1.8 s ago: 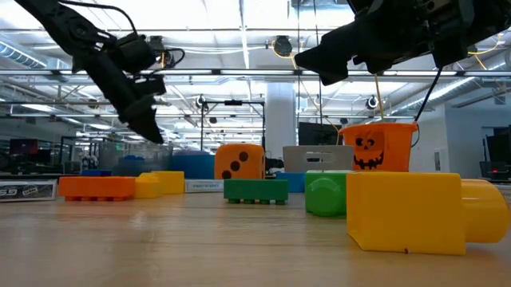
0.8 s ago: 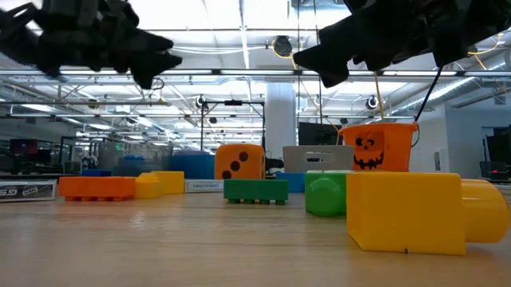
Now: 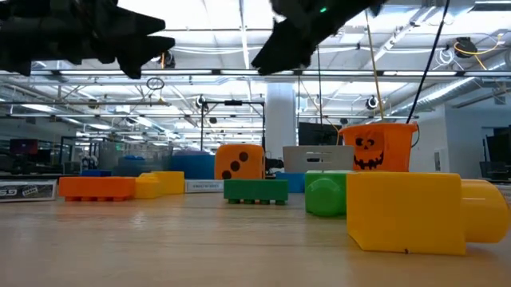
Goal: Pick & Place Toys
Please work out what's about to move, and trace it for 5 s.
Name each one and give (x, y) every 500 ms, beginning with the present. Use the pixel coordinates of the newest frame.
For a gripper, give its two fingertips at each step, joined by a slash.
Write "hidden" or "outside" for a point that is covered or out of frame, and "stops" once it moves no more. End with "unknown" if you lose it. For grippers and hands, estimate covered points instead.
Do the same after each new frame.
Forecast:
robot's left gripper: (175, 40)/(165, 23) (174, 48)/(164, 33) (174, 57)/(164, 42) (173, 63)/(163, 49) (174, 66)/(167, 52) (174, 80)/(177, 70) stops
robot's right gripper: (252, 69)/(259, 77) (247, 136)/(254, 137) (231, 127)/(235, 128) (227, 124)/(230, 125) (227, 124)/(231, 125) (227, 124)/(232, 126) (231, 128)/(238, 130) (235, 131)/(242, 134) (236, 132)/(244, 135) (237, 112)/(247, 119) (240, 110)/(250, 118)

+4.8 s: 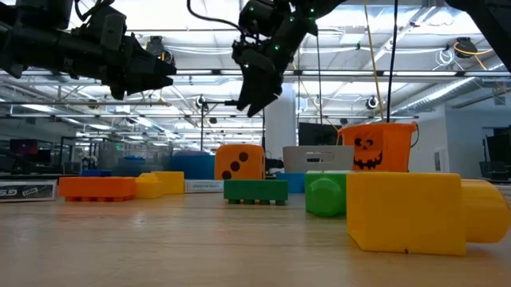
robot's right gripper: (240, 106)/(250, 114) (247, 119)/(257, 126) (235, 98)/(244, 107) (241, 104)/(250, 112) (236, 125)/(245, 133) (243, 139)/(250, 145) (242, 139)/(249, 145) (244, 151)/(251, 157) (243, 152)/(251, 159) (242, 150)/(249, 159) (251, 152)/(254, 159)

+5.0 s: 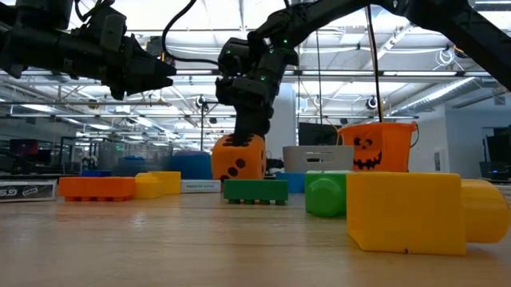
orange foam die: (239, 160) (251, 155) (230, 118) (222, 103) (223, 123) (223, 133) (222, 140) (225, 145) (230, 147) (222, 163) (220, 168)
blue toy block: (293, 183) (307, 183) stops
robot's right gripper: (251, 152)/(254, 159) (253, 136)/(255, 144) (234, 104)/(238, 109) (224, 91)/(232, 96) (224, 108)/(233, 113) (224, 126)/(233, 130) (223, 130)/(233, 133) (230, 135)/(239, 136) (230, 135)/(240, 136) (228, 133)/(239, 135) (224, 106)/(234, 110)

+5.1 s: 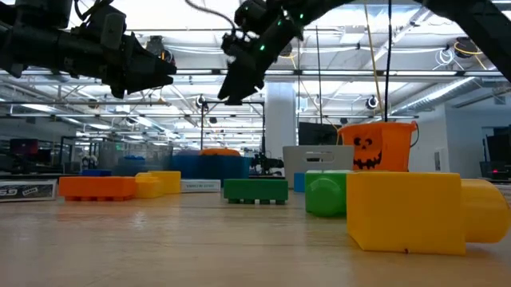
robot's right gripper: (224, 93)/(231, 101) (228, 67)/(228, 80) (308, 40)/(300, 61) (364, 48)/(342, 70) (368, 47)/(346, 72) (382, 135)/(370, 137) (509, 145)/(488, 146) outside outside outside outside

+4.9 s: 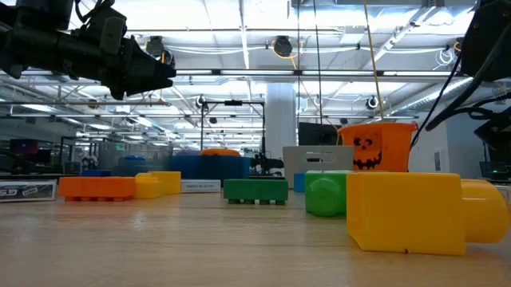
red toy block: hidden hidden hidden hidden hidden hidden hidden hidden hidden (441, 66) (388, 65)
robot's left gripper: (174, 81)/(177, 72) (174, 81)/(177, 72) (174, 79)/(178, 68) (174, 79)/(178, 66) (177, 75)/(176, 56) (161, 5)/outside outside outside outside outside (321, 13)/outside
robot's right gripper: outside outside outside outside/(509, 93) (488, 33)/(443, 75) outside outside outside outside (431, 62)/(396, 71) (328, 87)/(318, 89)

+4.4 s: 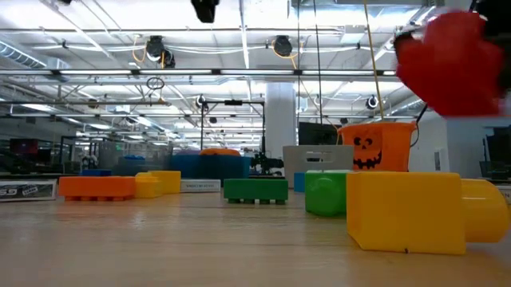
red toy block: (451, 66) (399, 65) (346, 65) (294, 64) (294, 67) (293, 70) (289, 70) (219, 56) (149, 71) (129, 116) (122, 139)
robot's left gripper: outside (320, 3)/outside (309, 55)/(317, 48) (305, 60)/(313, 55) (301, 64)/(308, 60) (300, 66)/(304, 64) (298, 66)/(302, 65) (233, 44)/(235, 43) (150, 68)/(154, 68) (134, 118)/(141, 118) (124, 133)/(133, 134)
robot's right gripper: (474, 72)/(426, 81) (338, 85)/(325, 87) (310, 78)/(303, 79) (304, 69)/(298, 71) (303, 70)/(298, 72) (303, 74)/(298, 76) (306, 70)/(299, 74) (321, 53)/(312, 60) (321, 59)/(312, 65) (318, 58)/(310, 65) (317, 63)/(309, 69)

